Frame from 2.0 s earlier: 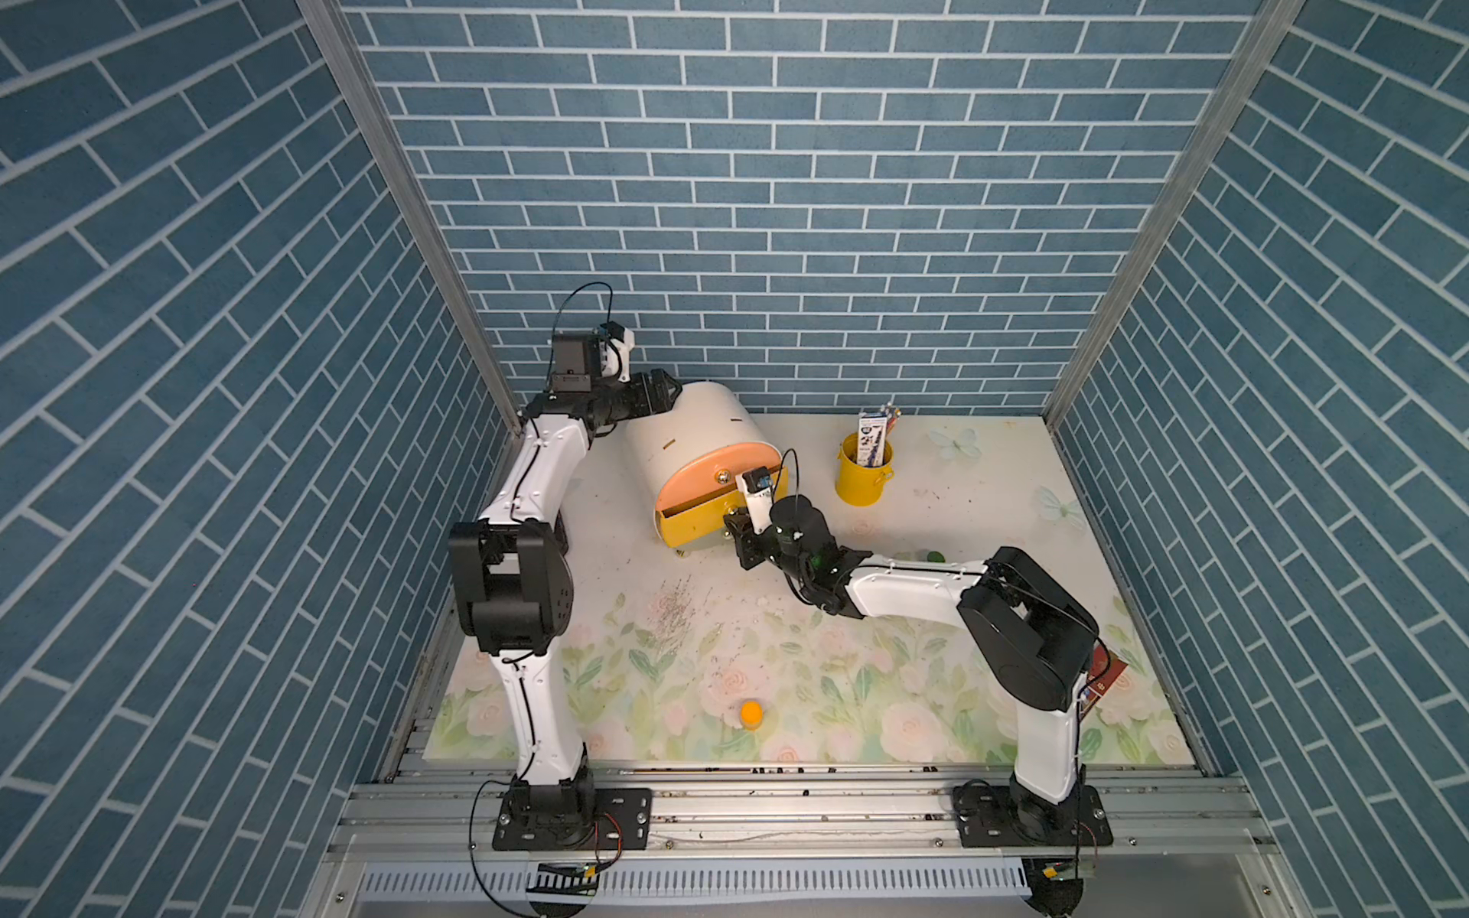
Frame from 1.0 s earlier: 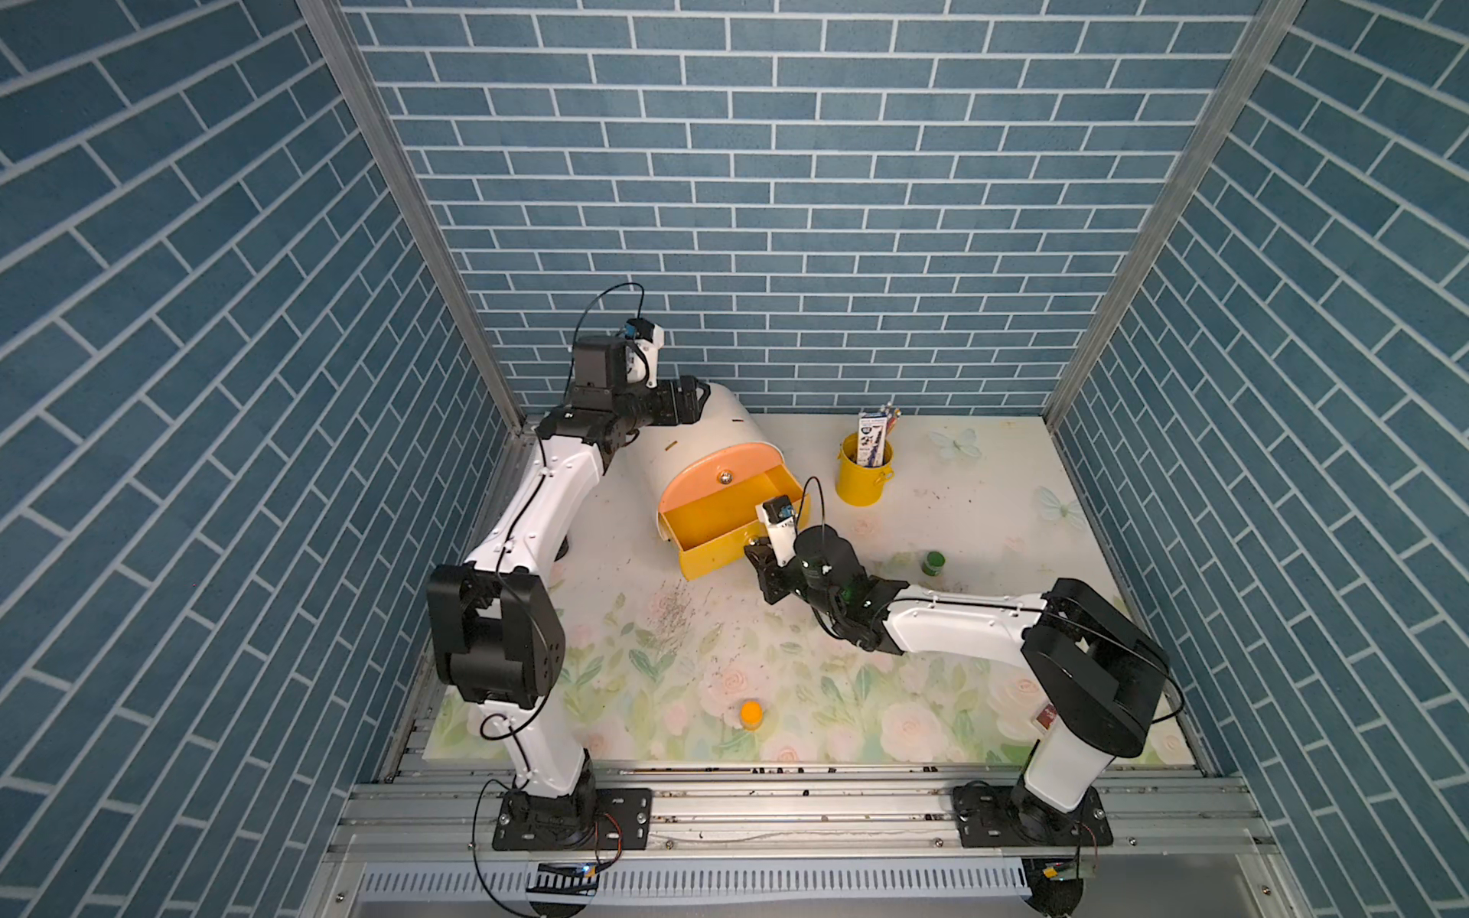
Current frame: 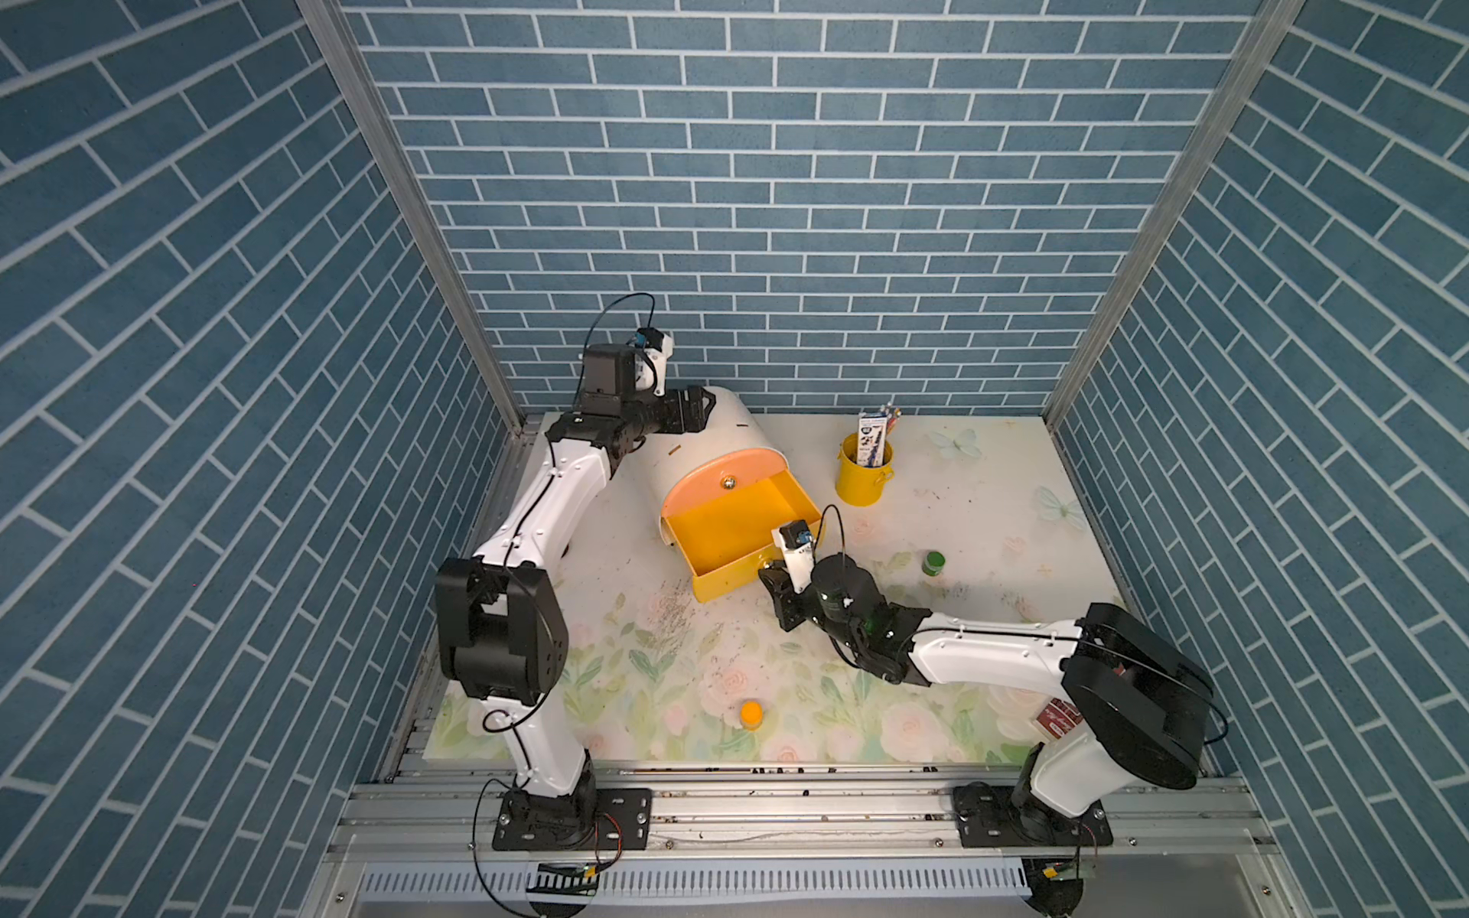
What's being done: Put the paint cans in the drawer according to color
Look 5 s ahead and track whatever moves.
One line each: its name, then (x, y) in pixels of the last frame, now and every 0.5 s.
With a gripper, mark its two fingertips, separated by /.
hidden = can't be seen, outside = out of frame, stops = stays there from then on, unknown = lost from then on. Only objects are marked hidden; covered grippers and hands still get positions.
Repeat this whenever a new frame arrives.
robot's left gripper: (671, 398)/(714, 399) (670, 397)/(714, 398) (655, 404)/(703, 404) (638, 429)/(689, 430) (635, 445)/(686, 445) (634, 446)/(685, 447) stops
robot's right gripper: (759, 574)/(771, 567) (773, 566)/(799, 552) (856, 498)/(883, 494) (851, 514)/(871, 515) (817, 507)/(837, 509) (795, 498)/(817, 500) (788, 500)/(812, 499) (791, 505)/(815, 501) (803, 504)/(827, 501) stops

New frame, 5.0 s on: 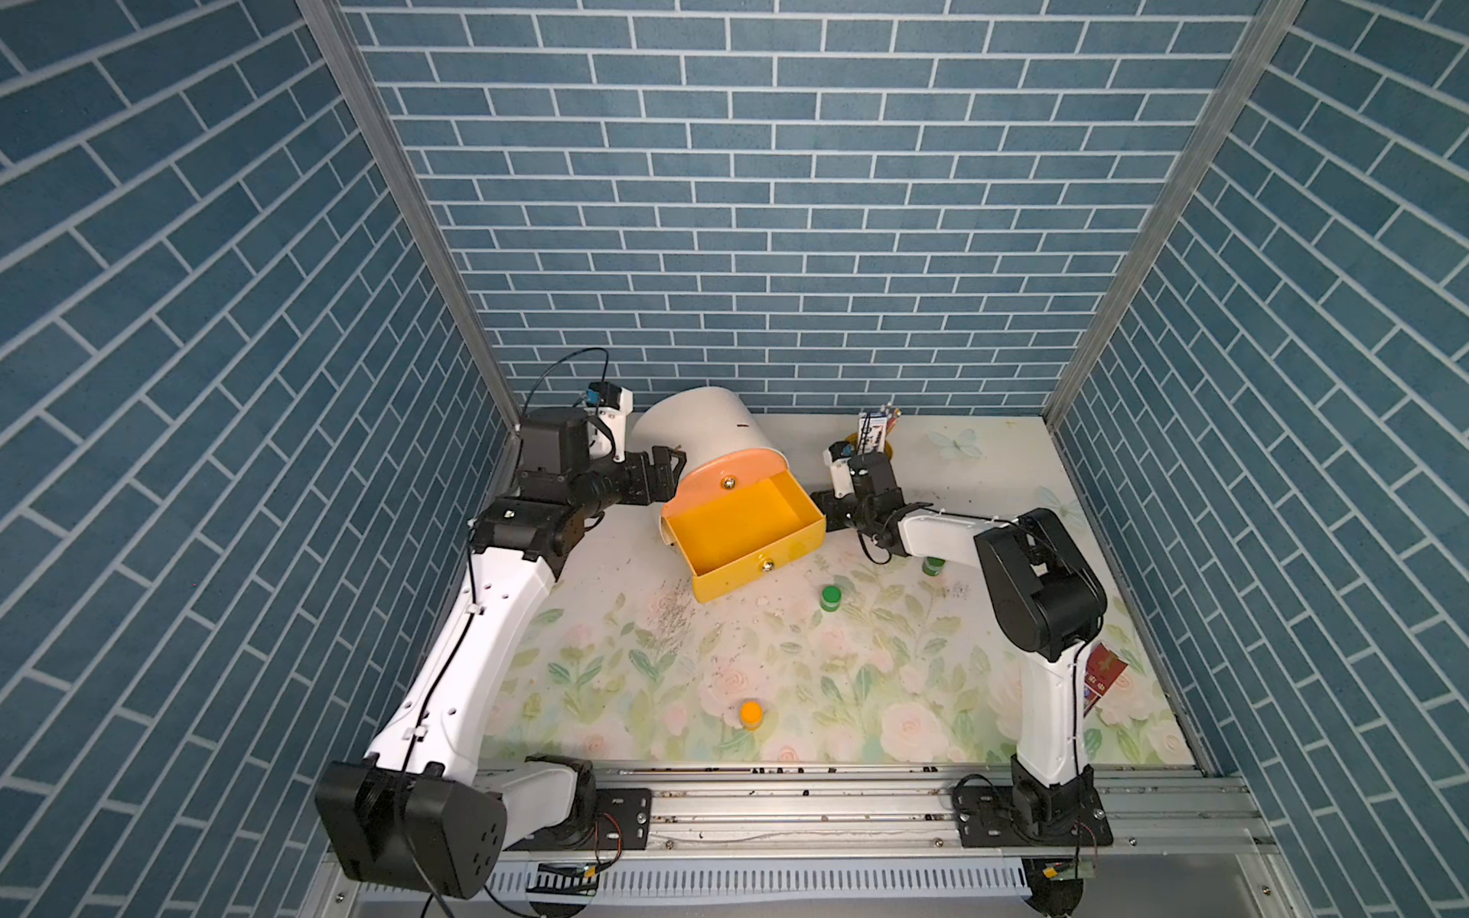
orange paint can: hidden hidden hidden hidden (829, 466) hidden hidden hidden hidden hidden (762, 516)
robot's left gripper: (634, 456)/(685, 457) (634, 456)/(685, 457) (633, 455)/(685, 457) (628, 455)/(681, 458) (625, 453)/(678, 457) (628, 466)/(681, 470) (629, 472)/(681, 476) (630, 476)/(682, 480) (628, 476)/(680, 480) (628, 481)/(680, 486) (722, 536)/(768, 555)
robot's right gripper: (803, 504)/(828, 500) (807, 513)/(828, 509) (826, 514)/(842, 511) (860, 481)/(879, 477) (812, 469)/(831, 462) (766, 503)/(783, 494) (751, 502)/(768, 493) (750, 498)/(767, 489) (747, 510)/(764, 501) (743, 506)/(770, 491) (792, 455)/(822, 444)

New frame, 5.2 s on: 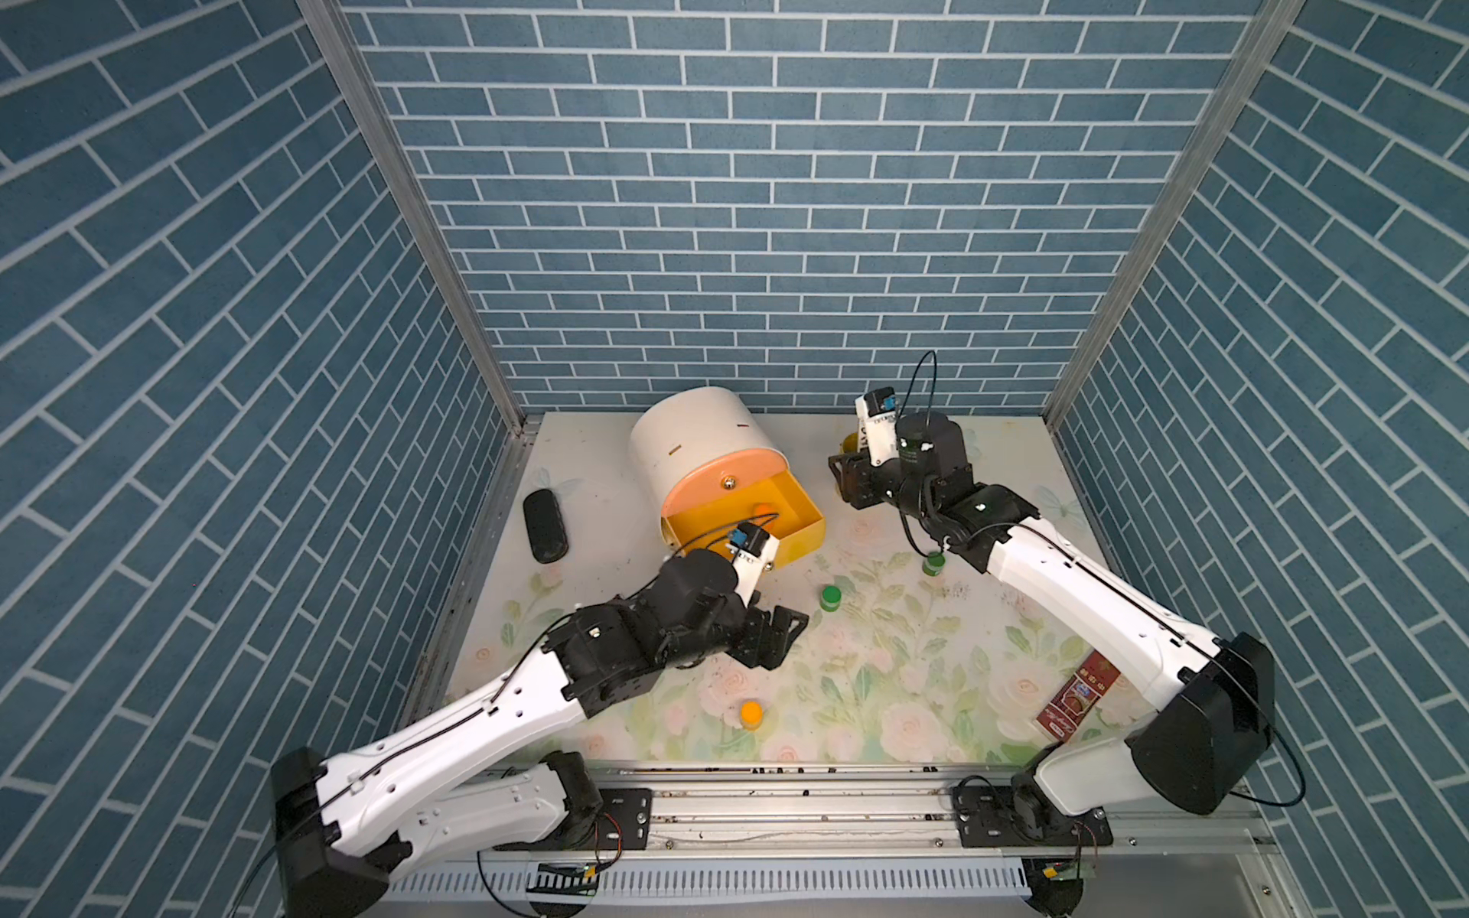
robot's left gripper: (761, 597)/(807, 621) (753, 688)/(803, 710) (740, 707)/(783, 720) (746, 712)/(770, 721) (772, 662)/(794, 670) (726, 483)/(751, 486) (711, 499)/(733, 503) (705, 528)/(725, 532) (705, 522)/(726, 526) (699, 521)/(733, 527) (657, 428)/(702, 430)
robot's right gripper: (828, 462)/(858, 454) (865, 477)/(897, 471) (870, 482)/(903, 477) (874, 487)/(907, 482) (881, 488)/(914, 483) (872, 494)/(901, 485) (860, 502)/(888, 491) (855, 506)/(881, 495) (846, 513)/(870, 500) (843, 515)/(867, 501) (821, 547)/(843, 529)

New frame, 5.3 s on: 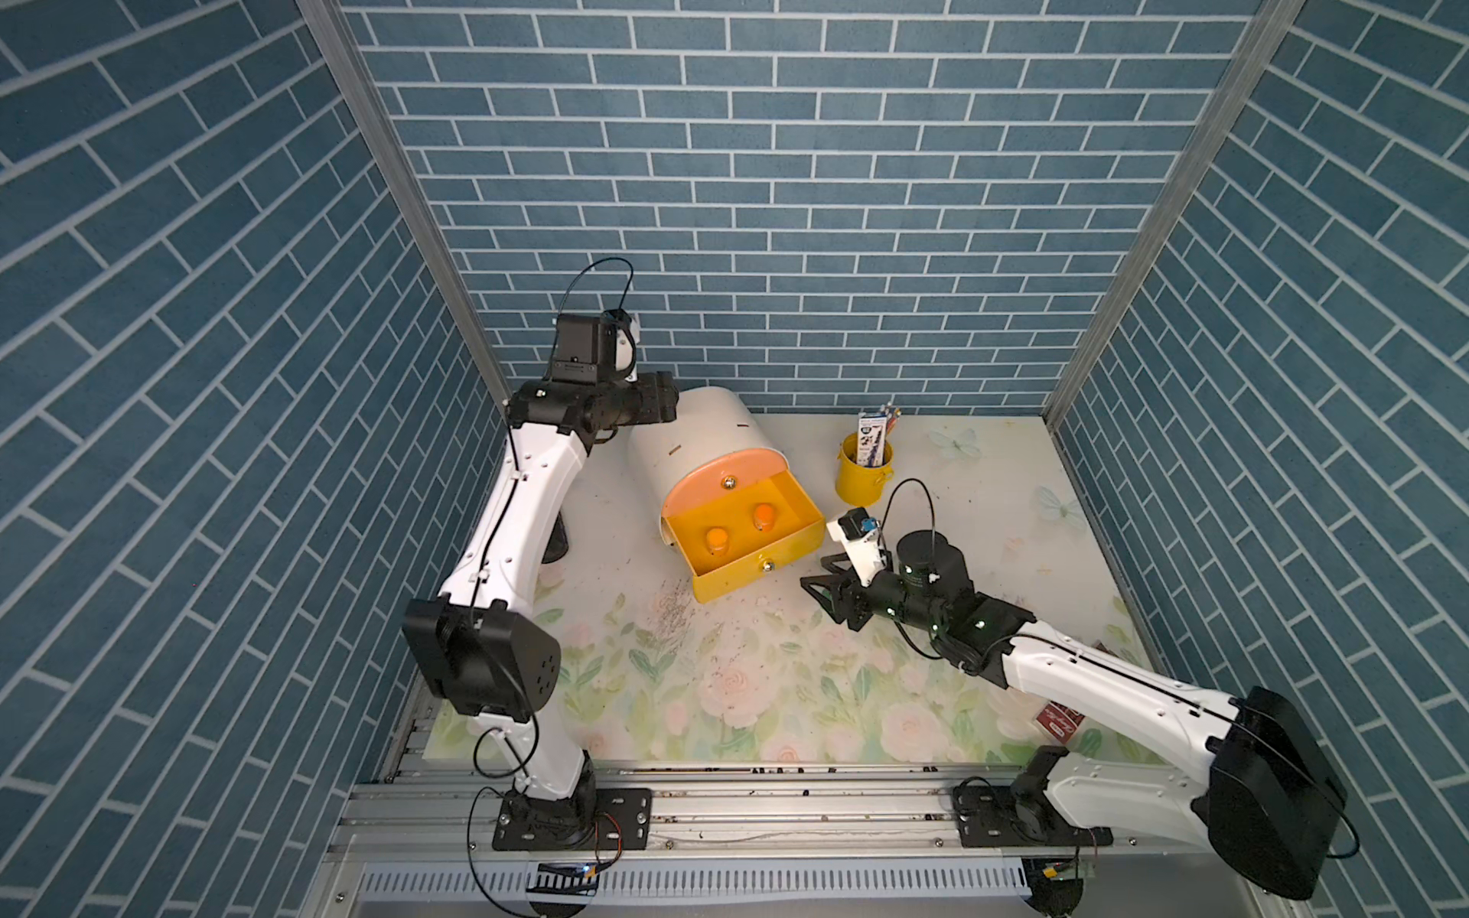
yellow drawer: (741, 532) (741, 532) (741, 532) (739, 530) (734, 523) (727, 514) (722, 506) stops
orange paint can: (716, 539) (716, 539) (716, 539) (713, 536) (707, 525) (700, 514) hidden hidden hidden hidden hidden
robot's left gripper: (629, 398)/(677, 395) (624, 396)/(674, 389) (643, 392)/(690, 387) (655, 401)/(699, 398) stops
robot's right gripper: (801, 582)/(821, 564) (772, 607)/(791, 590) (757, 592)/(778, 575) (748, 577)/(770, 561) (739, 564)/(762, 549) (733, 549)/(755, 536) (724, 534)/(746, 522) (720, 528)/(743, 517) (721, 526)/(744, 515) (733, 540)/(756, 529) (732, 544)/(755, 533)

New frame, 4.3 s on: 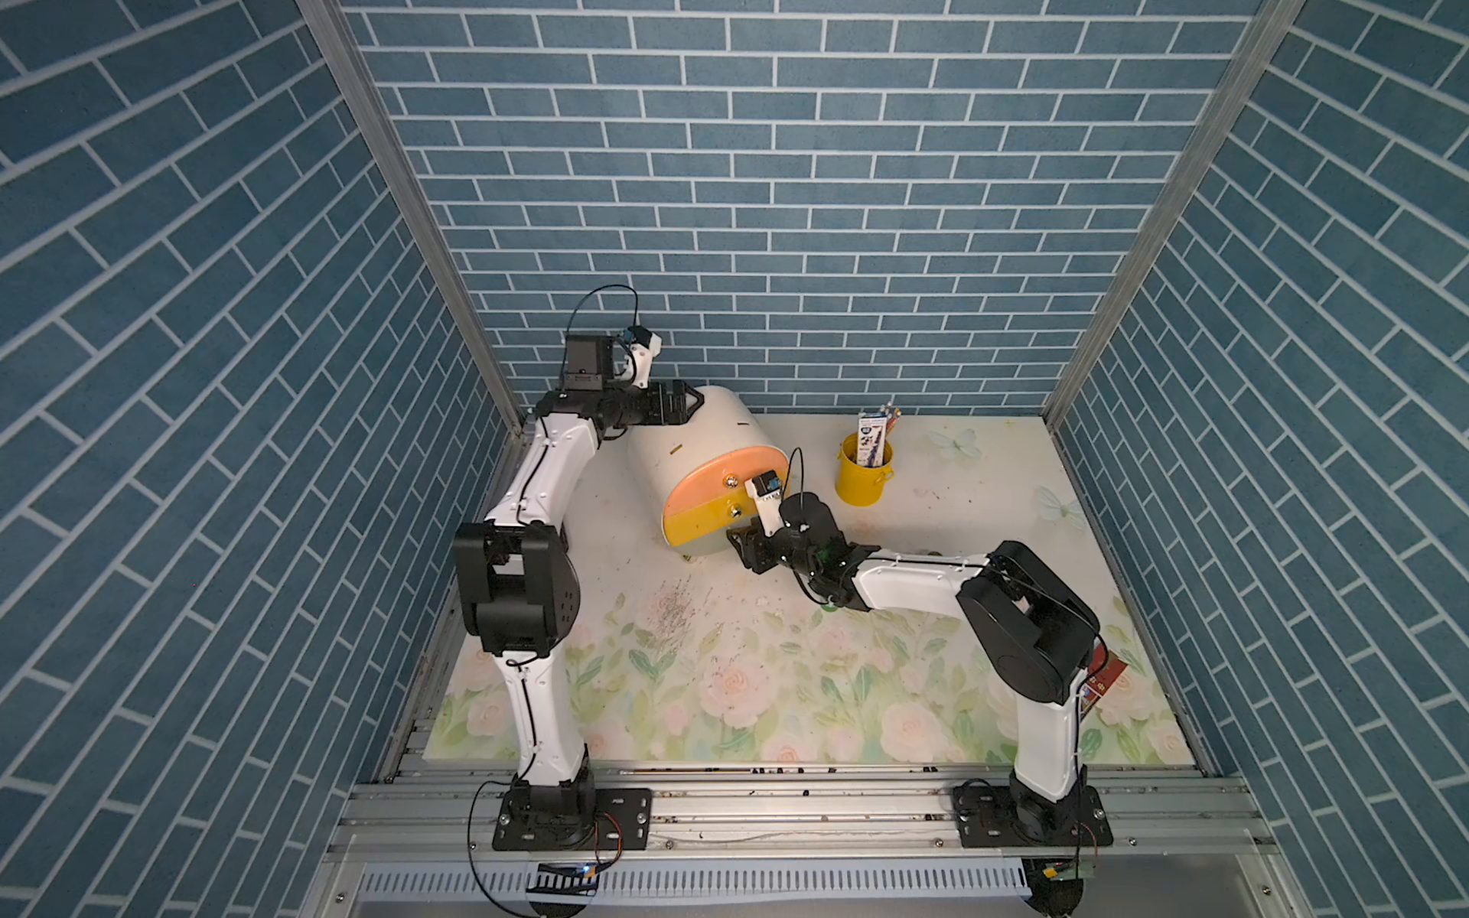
grey-green drawer: (723, 530) (723, 530) (723, 530) (723, 530) (723, 530) (723, 530) (726, 536) (729, 544) (730, 552) (732, 560) (736, 564)
robot's left gripper: (661, 400)/(702, 399) (660, 400)/(701, 399) (660, 400)/(701, 399) (660, 400)/(701, 400) (660, 400)/(700, 399) (651, 399)/(695, 396) (626, 378)/(677, 374) (697, 386)/(744, 393) (700, 402)/(745, 407) stops
robot's right gripper: (728, 533)/(751, 522) (733, 537)/(758, 527) (730, 547)/(753, 537) (728, 540)/(747, 532) (729, 539)/(740, 535) (729, 540)/(739, 536) (730, 549)/(740, 544) (737, 566)/(748, 561) (740, 583)/(751, 577) (741, 595)/(752, 590) (741, 601)/(753, 597)

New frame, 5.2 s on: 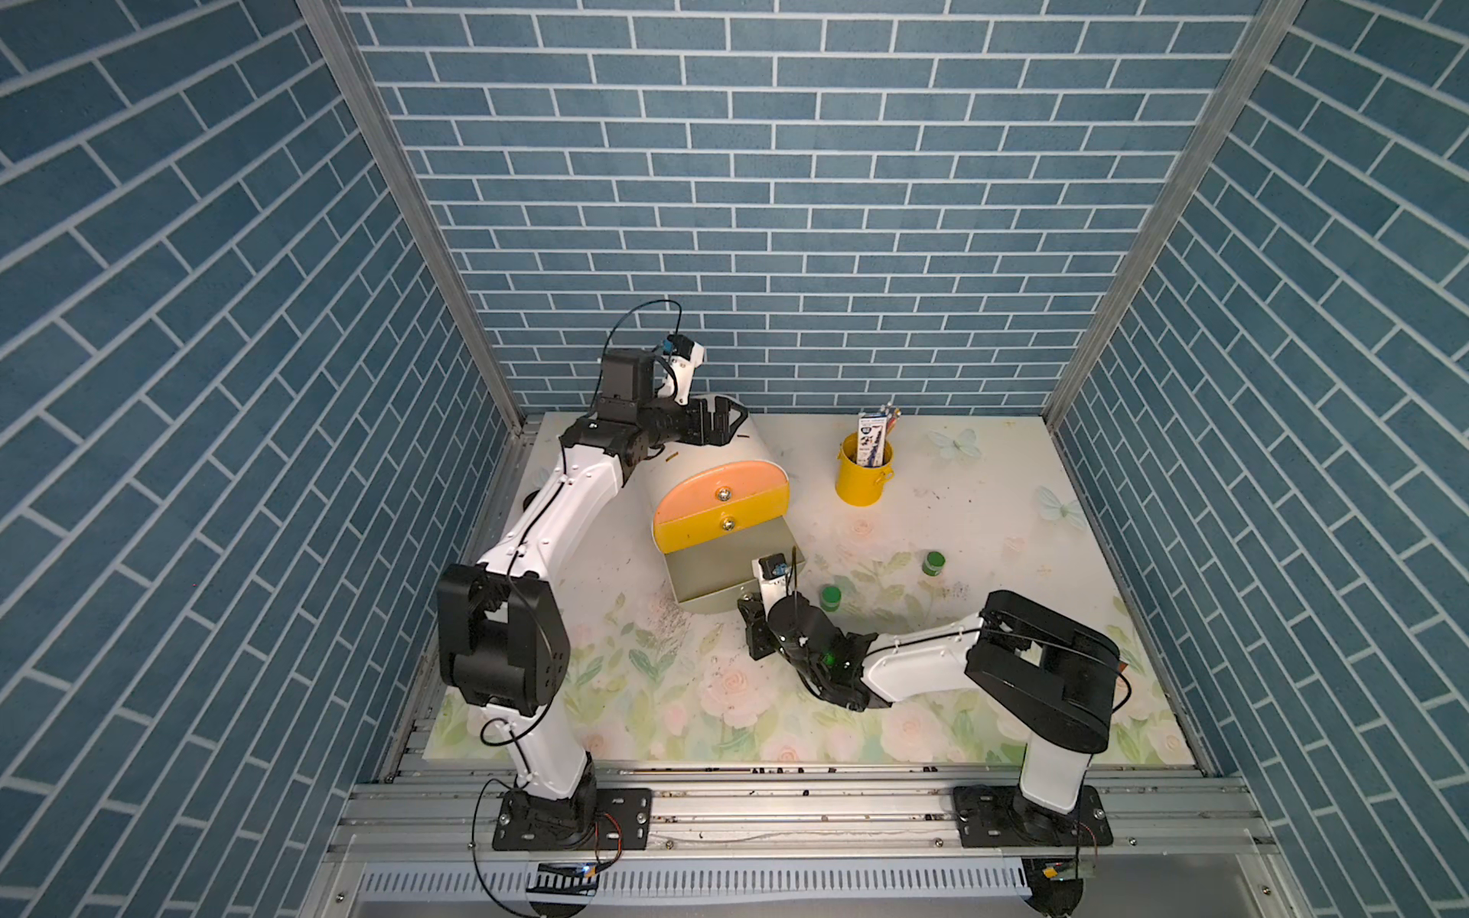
robot's left gripper: (701, 408)/(746, 413) (701, 408)/(746, 414) (715, 407)/(766, 418) (807, 469)/(860, 494) (912, 531)/(960, 563) (921, 536)/(962, 563) (920, 541)/(949, 560) (921, 555)/(939, 567) (907, 535)/(924, 547) (823, 522)/(843, 533) (769, 550)/(789, 558)
robot's right gripper: (739, 605)/(750, 600) (734, 607)/(759, 596) (790, 556)/(820, 547) (927, 505)/(958, 510) (1009, 518)/(1037, 533) (1021, 524)/(1047, 542) (1019, 525)/(1045, 542) (1018, 525)/(1043, 541) (1015, 522)/(1038, 535) (945, 537)/(968, 542) (923, 542)/(946, 545)

